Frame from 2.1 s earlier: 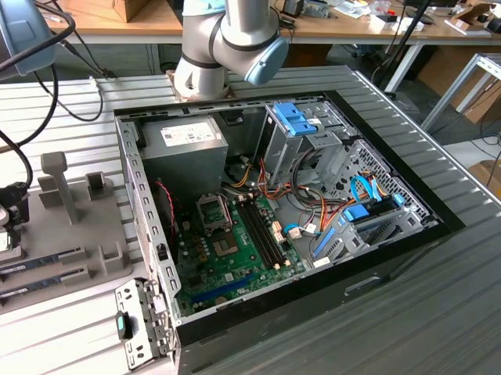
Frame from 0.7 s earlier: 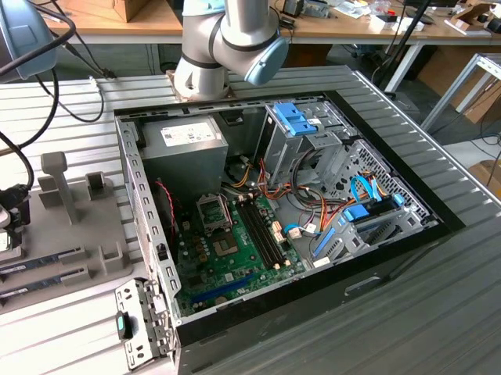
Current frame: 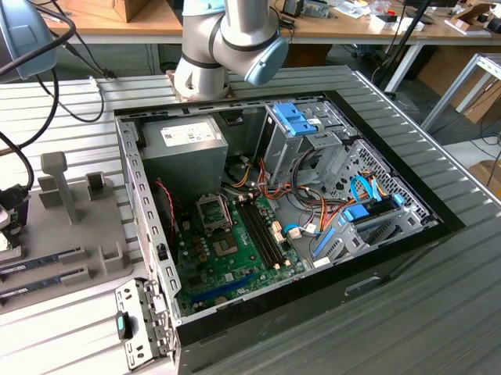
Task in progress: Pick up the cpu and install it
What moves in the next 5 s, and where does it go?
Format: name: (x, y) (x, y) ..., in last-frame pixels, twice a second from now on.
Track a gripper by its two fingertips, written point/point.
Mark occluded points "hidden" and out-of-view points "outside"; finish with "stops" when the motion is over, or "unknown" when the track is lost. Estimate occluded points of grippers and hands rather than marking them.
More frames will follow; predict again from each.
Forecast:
gripper: (13, 241)/outside (13, 241)/outside (13, 241)/outside (12, 240)/outside (11, 238)/outside (10, 237)/outside (9, 236)/outside (9, 235)/outside stops

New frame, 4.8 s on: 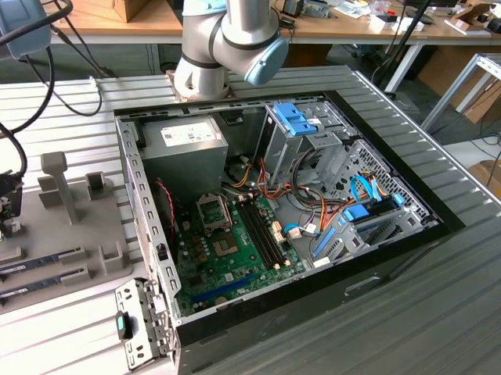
gripper: (7, 232)/outside (6, 231)/outside (5, 230)/outside (4, 229)/outside (3, 227)/outside (2, 226)/outside (1, 224)/outside outside outside outside outside

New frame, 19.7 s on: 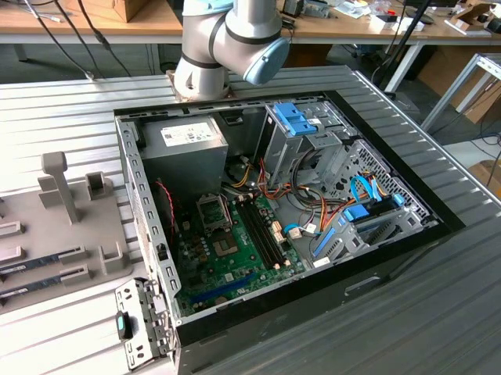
square silver CPU chip: hidden hidden hidden hidden hidden hidden hidden hidden (2, 146) (6, 145) (16, 143)
gripper: outside outside outside outside outside outside outside (6, 146)/outside (16, 145)/outside (27, 144)/outside (37, 142)/outside

